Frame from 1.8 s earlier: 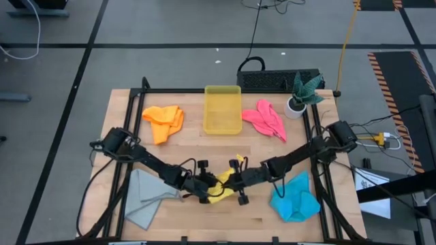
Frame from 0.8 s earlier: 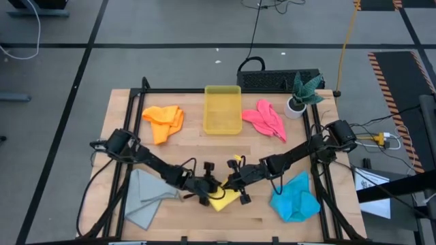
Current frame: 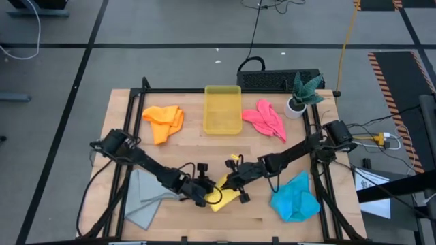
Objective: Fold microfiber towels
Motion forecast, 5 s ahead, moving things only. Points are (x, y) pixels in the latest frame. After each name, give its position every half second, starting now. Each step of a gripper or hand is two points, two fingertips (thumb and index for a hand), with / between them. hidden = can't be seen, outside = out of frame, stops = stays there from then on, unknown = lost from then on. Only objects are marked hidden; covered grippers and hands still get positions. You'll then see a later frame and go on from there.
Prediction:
yellow microfiber towel: (221, 193) (221, 196) (218, 194) (217, 193) (218, 190) (219, 189) (217, 188) (215, 187) (215, 186) (218, 182) (219, 179)
robot's left gripper: (215, 183)/(215, 183) (218, 181)/(218, 182) (213, 192)/(213, 192) (213, 201)/(213, 201) (216, 192)/(216, 192) (209, 186)/(209, 187) (211, 185)/(211, 185) (206, 182)/(207, 182) (207, 192)/(207, 192) (205, 187)/(205, 188) (208, 181)/(208, 181)
robot's right gripper: (221, 188)/(221, 188) (219, 190)/(219, 190) (217, 186)/(217, 186) (215, 185)/(214, 180) (221, 190)/(219, 184) (226, 177)/(226, 175) (226, 185)/(225, 183) (226, 188)/(226, 186) (219, 182)/(219, 178) (229, 175)/(229, 174) (228, 171)/(228, 170)

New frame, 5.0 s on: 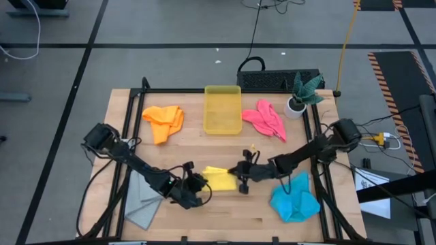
robot's left gripper: (208, 181)/(208, 181) (208, 182)/(208, 182) (202, 179)/(202, 179) (204, 167)/(204, 168) (204, 158)/(204, 158) (224, 166)/(224, 166) (229, 170)/(229, 170) (222, 169)/(222, 169) stops
robot's right gripper: (228, 171)/(228, 170) (228, 169)/(228, 168) (228, 165)/(229, 159) (233, 178)/(234, 173) (239, 177)/(239, 171) (239, 179)/(239, 173) (241, 181)/(240, 171) (239, 175)/(234, 170) (236, 175)/(230, 174) (239, 176)/(234, 174) (235, 173)/(232, 172)

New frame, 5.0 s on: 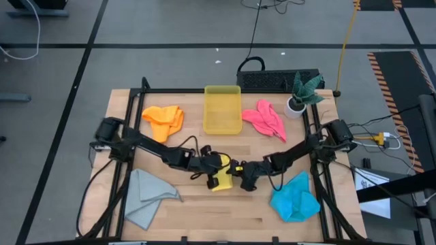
yellow microfiber towel: (220, 173) (219, 170) (222, 173) (223, 174) (221, 173) (220, 170) (223, 151) (220, 112) (217, 105) (220, 106) (224, 109)
human hand: outside outside outside outside outside outside outside outside (230, 232)/(236, 225) (235, 234)/(243, 228) (242, 237)/(251, 232)
robot's left gripper: (223, 168)/(223, 168) (208, 169)/(208, 169) (212, 169)/(212, 169) (219, 168)/(219, 168) (218, 166)/(218, 166) (209, 163)/(209, 163) (198, 157)/(198, 157) (202, 143)/(202, 144) (206, 138)/(206, 139) stops
robot's right gripper: (235, 173)/(232, 172) (229, 171)/(229, 171) (230, 177)/(230, 176) (236, 179)/(230, 174) (227, 175)/(224, 172) (228, 178)/(227, 177) (224, 149)/(223, 148) (220, 111)/(220, 111) (216, 104)/(216, 104) (220, 108)/(218, 106) (226, 109)/(223, 104)

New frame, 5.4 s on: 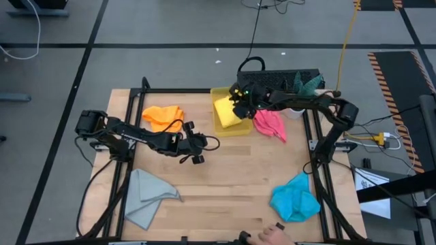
human hand: (247, 240)/(258, 235) (247, 242)/(256, 238) (241, 241)/(245, 236) (236, 241)/(236, 235) outside outside outside outside outside outside outside
robot's left gripper: (204, 138)/(204, 138) (204, 132)/(204, 132) (207, 119)/(207, 120) (208, 121)/(209, 122) (209, 121)/(209, 122) (210, 123)/(210, 123) (211, 124)/(211, 124) (205, 115)/(205, 116) (217, 144)/(217, 145) (219, 169)/(219, 170) (218, 175)/(217, 176)
robot's right gripper: (233, 104)/(230, 99) (230, 109)/(230, 109) (225, 112)/(225, 112) (219, 106)/(219, 106) (226, 112)/(226, 112) (225, 118)/(225, 118) (224, 113)/(224, 113) (234, 115)/(234, 115) (251, 159)/(251, 159) (287, 184)/(287, 183) (291, 189)/(292, 186)

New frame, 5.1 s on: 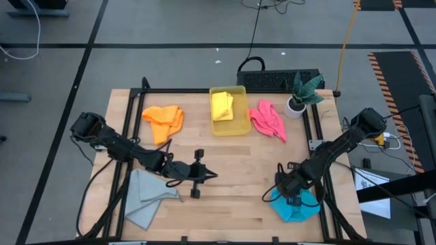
blue microfiber towel: (294, 200) (258, 188) (234, 179) (231, 169) (236, 167) (237, 170) (238, 175) stops
robot's left gripper: (218, 175)/(218, 176) (218, 180)/(218, 181) (211, 191)/(211, 192) (212, 187)/(211, 188) (208, 175)/(209, 176) stops
robot's right gripper: (288, 191)/(288, 189) (248, 175)/(248, 175) (247, 168)/(247, 168) (238, 143)/(238, 143) (240, 140)/(240, 140) (253, 202)/(252, 201) (262, 198)/(261, 191) (247, 174)/(247, 168) (247, 159)/(246, 153) (248, 152)/(248, 152) (245, 166)/(245, 163)

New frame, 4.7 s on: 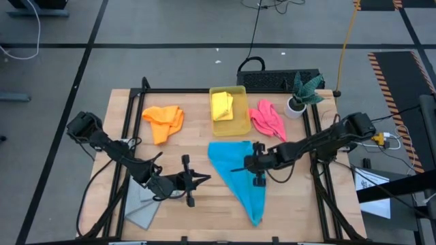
blue microfiber towel: (240, 176) (240, 176) (240, 178) (240, 179) (240, 180) (238, 192) (236, 203) stops
robot's left gripper: (211, 176)/(211, 177) (211, 176)/(211, 177) (211, 176)/(211, 177) (212, 177)/(212, 178) (226, 183)/(225, 185) (230, 175)/(228, 189) (226, 168)/(226, 180) (222, 162)/(223, 170) (211, 170)/(212, 176) (213, 170)/(214, 172) (220, 184)/(220, 185)
robot's right gripper: (248, 167)/(248, 167) (248, 165)/(248, 159) (256, 155)/(256, 153) (249, 151)/(249, 151) (236, 179)/(236, 179) (237, 187)/(237, 187) (248, 189)/(248, 189) (255, 179)/(255, 179) stops

